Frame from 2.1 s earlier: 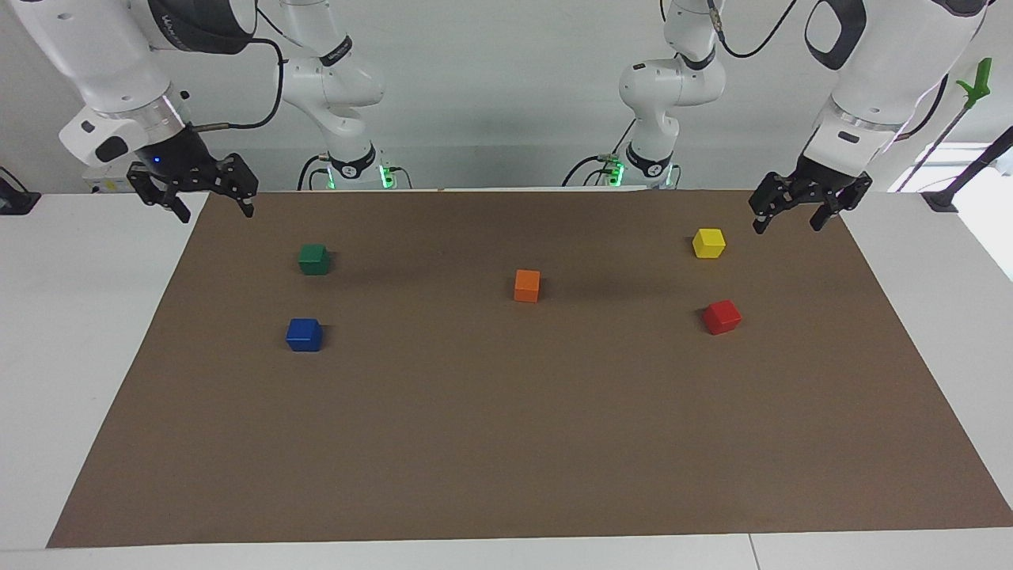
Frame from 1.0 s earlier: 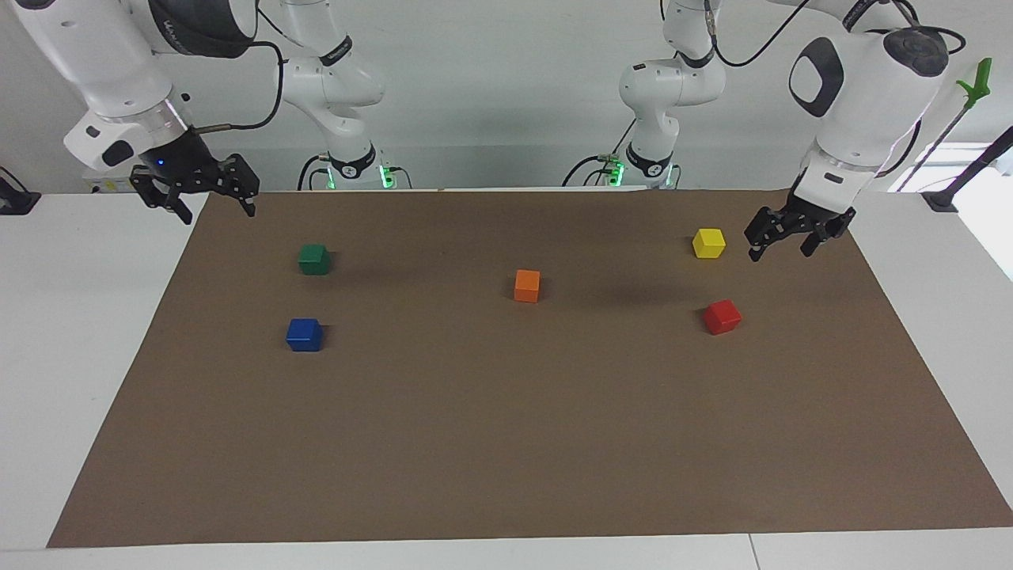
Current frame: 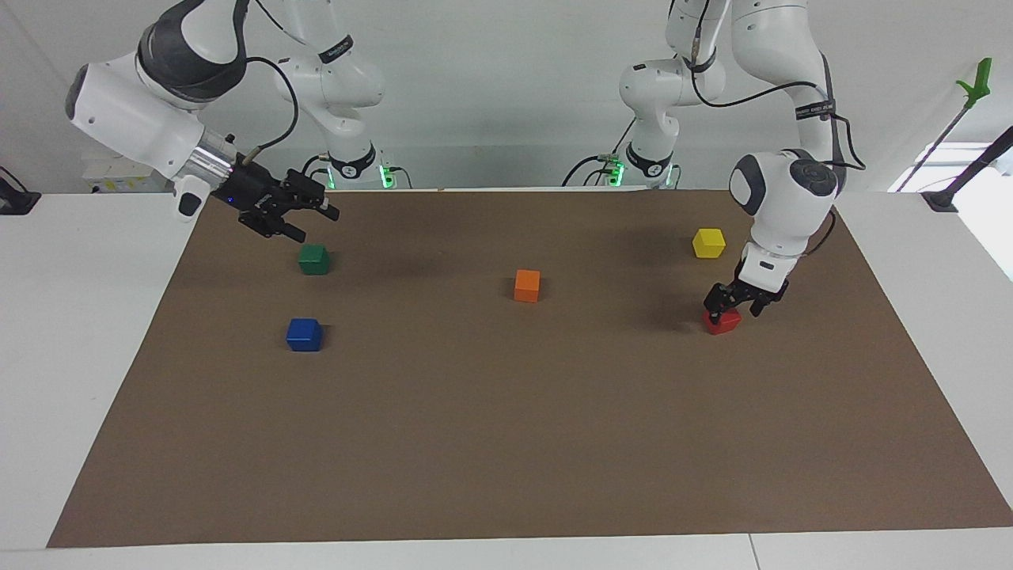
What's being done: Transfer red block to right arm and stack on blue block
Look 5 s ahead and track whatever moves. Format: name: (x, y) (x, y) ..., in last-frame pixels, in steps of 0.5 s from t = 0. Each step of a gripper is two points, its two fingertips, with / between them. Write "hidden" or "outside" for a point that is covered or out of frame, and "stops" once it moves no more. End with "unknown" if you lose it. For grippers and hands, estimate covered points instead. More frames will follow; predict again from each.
red block: (722, 317) (721, 315) (717, 309) (653, 245) (563, 185) (494, 161) (481, 160) (484, 161) (484, 162) (486, 167) (483, 173)
robot's left gripper: (714, 321)/(752, 313) (707, 319)/(741, 312) (706, 314)/(725, 307) (655, 254)/(668, 240) (561, 190)/(564, 171) (476, 172)/(477, 153) (478, 175)/(478, 156) (482, 177)/(479, 157) (487, 181)/(482, 156) (552, 212)/(542, 177) (665, 248)/(664, 219)
robot's right gripper: (316, 241)/(341, 216) (359, 228)/(363, 192) (394, 207)/(381, 164) (430, 194)/(401, 157) (457, 193)/(422, 165) (483, 180)/(445, 158) (491, 179)/(452, 159) (501, 166)/(477, 153) (500, 167)/(478, 153) (501, 171)/(479, 157) (496, 181)/(480, 165)

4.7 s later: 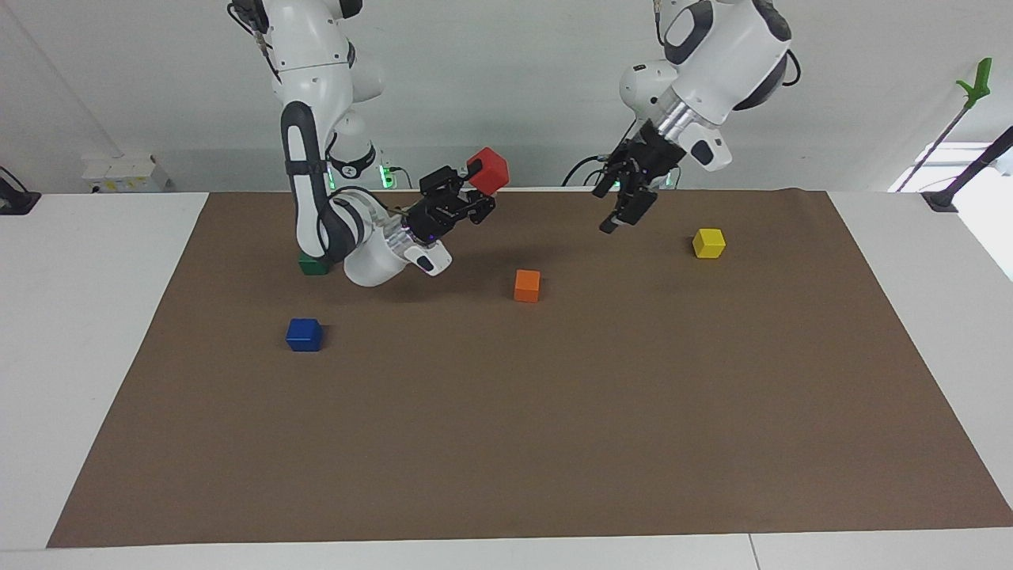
red block: (488, 171) (478, 174) (431, 159) (362, 210) (325, 257) (296, 298) (296, 316) stops
robot's left gripper: (602, 229)/(593, 196) (707, 254)/(722, 229) (754, 230)/(799, 216) (774, 235)/(820, 222) (758, 233)/(806, 222) (751, 212)/(799, 202) (752, 215)/(800, 205) stops
robot's right gripper: (502, 176)/(481, 162) (481, 179)/(471, 160) (433, 171)/(441, 150) (357, 215)/(380, 205) (294, 262)/(322, 260) (287, 305)/(314, 305) (285, 320)/(311, 321) (284, 321)/(310, 323) (275, 319)/(318, 322) (250, 306)/(300, 305) (221, 243)/(276, 239)

